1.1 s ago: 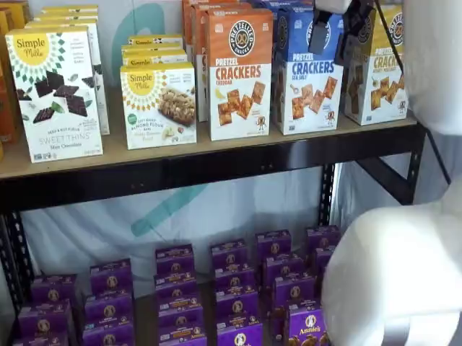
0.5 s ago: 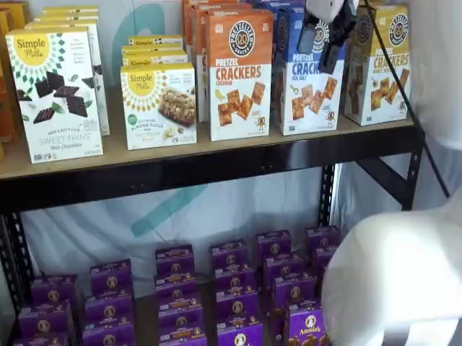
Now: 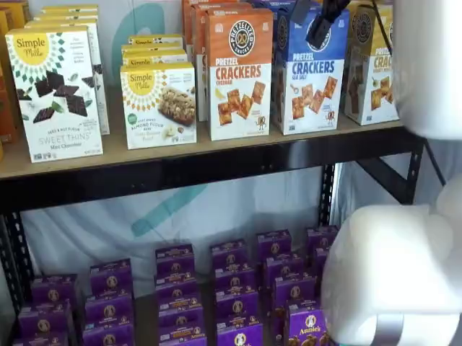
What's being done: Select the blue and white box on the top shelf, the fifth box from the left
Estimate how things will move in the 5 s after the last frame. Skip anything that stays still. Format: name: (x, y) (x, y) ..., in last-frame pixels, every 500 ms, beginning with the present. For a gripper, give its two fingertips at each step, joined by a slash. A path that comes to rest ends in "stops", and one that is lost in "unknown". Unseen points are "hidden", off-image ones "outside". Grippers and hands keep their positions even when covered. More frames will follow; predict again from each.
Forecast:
black two-finger gripper: (297, 22)/(313, 46) (294, 13)/(309, 35) (291, 4)/(304, 23) (293, 0)/(303, 19) (297, 2)/(307, 25) (300, 6)/(310, 33) (303, 13)/(314, 40) (303, 16)/(313, 43) (304, 20)/(314, 43) (307, 30)/(313, 45) (308, 33)/(313, 46)

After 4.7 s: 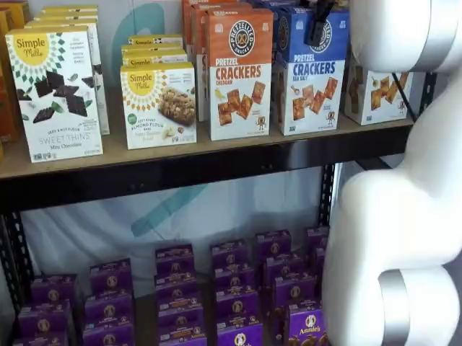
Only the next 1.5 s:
blue and white cracker box: (310, 71) (311, 71) (311, 68) (320, 68)
black two-finger gripper: (308, 32)/(313, 45) (308, 33)/(313, 46) (308, 29)/(313, 42) (316, 27)/(322, 41)

